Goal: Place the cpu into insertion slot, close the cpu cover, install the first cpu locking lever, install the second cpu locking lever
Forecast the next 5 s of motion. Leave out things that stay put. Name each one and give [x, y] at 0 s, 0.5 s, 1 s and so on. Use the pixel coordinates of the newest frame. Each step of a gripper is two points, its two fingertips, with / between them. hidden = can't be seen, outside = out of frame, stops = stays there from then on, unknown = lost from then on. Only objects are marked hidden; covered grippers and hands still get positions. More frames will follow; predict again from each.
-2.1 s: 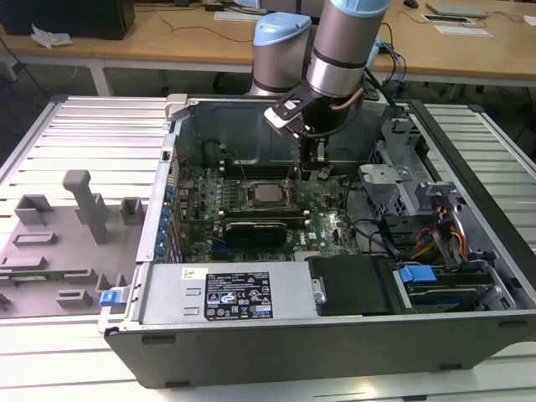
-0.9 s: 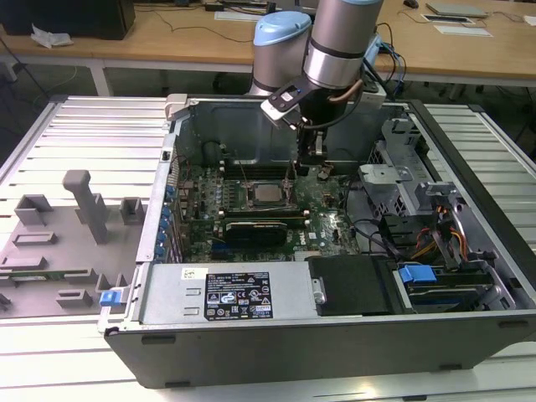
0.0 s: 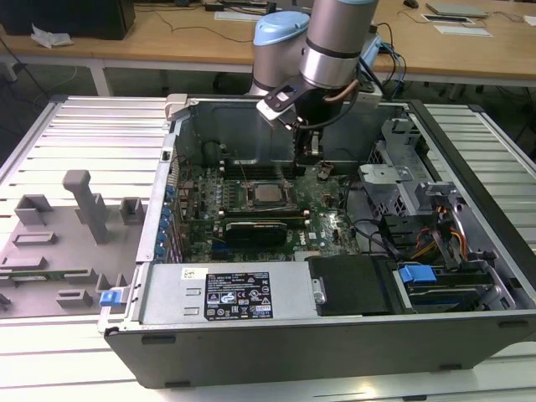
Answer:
metal CPU socket cover: [281, 184] [274, 189] [270, 192] stops
metal CPU locking lever: [282, 185] [276, 190] [272, 193] stops
gripper: [297, 174]/[297, 173] [295, 174]/[295, 173] [290, 174]/[290, 174] [288, 175]/[288, 175] [285, 177]/[285, 177] [276, 181]/[276, 181] stops

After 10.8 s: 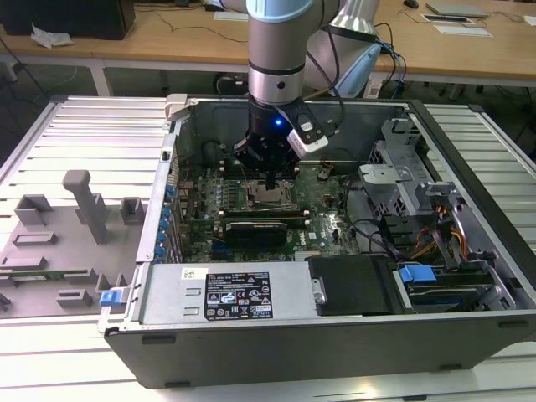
metal CPU locking lever: [271, 193] [271, 194] [271, 195] [270, 198] [268, 201] [268, 202] stops
gripper: [270, 186]/[270, 186] [270, 186]/[269, 186] [264, 188]/[264, 188] [257, 190]/[257, 190] [254, 192]/[254, 192] [254, 194]/[253, 194] [254, 194]/[254, 194] [255, 193]/[254, 193] [255, 191]/[254, 191] [259, 191]/[259, 191] [267, 191]/[267, 191]

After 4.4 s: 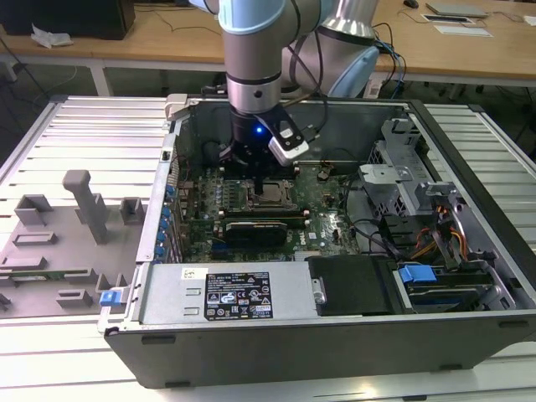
gripper: [257, 191]/[256, 191] [266, 191]/[265, 191] [268, 190]/[268, 190] [269, 183]/[269, 183] [269, 179]/[269, 179] [269, 178]/[269, 178] [269, 178]/[269, 178] [267, 178]/[267, 178] [256, 178]/[256, 178] [250, 178]/[250, 178] [250, 176]/[250, 176]

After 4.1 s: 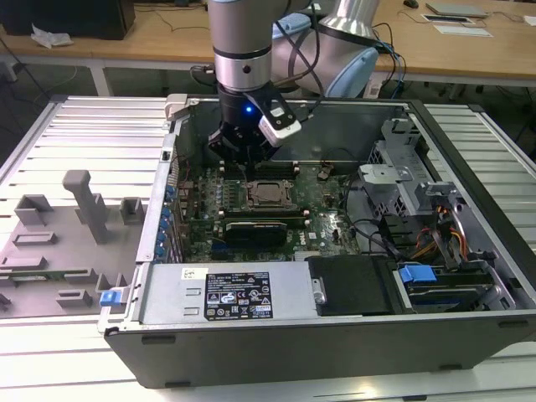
metal CPU locking lever: [242, 168] [242, 168] [242, 168] [242, 168] [242, 168] [242, 168] [242, 168] [243, 169] [248, 170] [254, 172] [259, 173]
gripper: [253, 178]/[252, 178] [250, 177]/[250, 177] [250, 176]/[250, 176] [245, 175]/[244, 176] [240, 174]/[240, 174] [236, 172]/[235, 172] [233, 167]/[232, 167] [231, 162]/[230, 162] [232, 159]/[232, 159] [244, 160]/[244, 160] [253, 160]/[253, 160]

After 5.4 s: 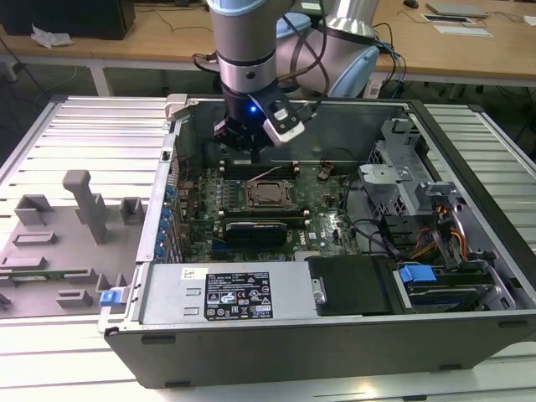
gripper: [254, 160]/[254, 160] [265, 160]/[265, 160] [268, 158]/[267, 158] [267, 159]/[267, 160] [268, 162]/[268, 162] [268, 163]/[268, 163] [271, 166]/[270, 166] stops

